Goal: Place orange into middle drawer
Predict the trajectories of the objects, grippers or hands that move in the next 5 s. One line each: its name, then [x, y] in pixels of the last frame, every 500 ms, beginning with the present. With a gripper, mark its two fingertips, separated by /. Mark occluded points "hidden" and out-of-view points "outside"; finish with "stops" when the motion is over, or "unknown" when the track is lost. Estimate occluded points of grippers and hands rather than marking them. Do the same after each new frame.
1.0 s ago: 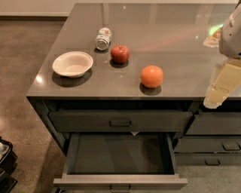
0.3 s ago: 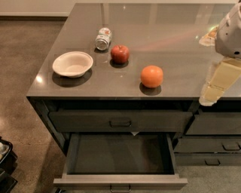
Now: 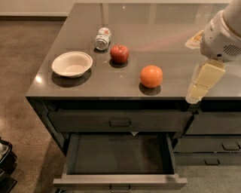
orange: [152, 77] [152, 77] [152, 77] [152, 77] [152, 77] [151, 77] [151, 77] [152, 79] [158, 83] [175, 102] [182, 126]
robot gripper: [191, 101]/[187, 45] [179, 99]/[176, 50] [171, 97]/[168, 53] [163, 95]/[160, 57] [155, 93]/[153, 61] [153, 89]/[152, 66] [153, 87]/[151, 67] [154, 89]/[152, 68] [161, 95]/[158, 72] [172, 117]/[176, 89] [176, 140]/[186, 113]

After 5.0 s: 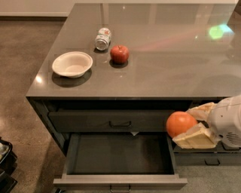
orange: [182, 126] [181, 128] [177, 136] [164, 147] [154, 154] [153, 154] [154, 151] [150, 153] [146, 155] [143, 156] [143, 156]
robot gripper: [176, 140]/[186, 113] [174, 142]/[185, 117] [170, 149]/[181, 126] [158, 159]/[167, 139] [149, 164]/[157, 147] [149, 164]/[157, 146] [149, 161]/[158, 144] [146, 162]/[153, 147] [143, 164]/[149, 149] [140, 165]/[148, 150] [140, 165]/[147, 151]

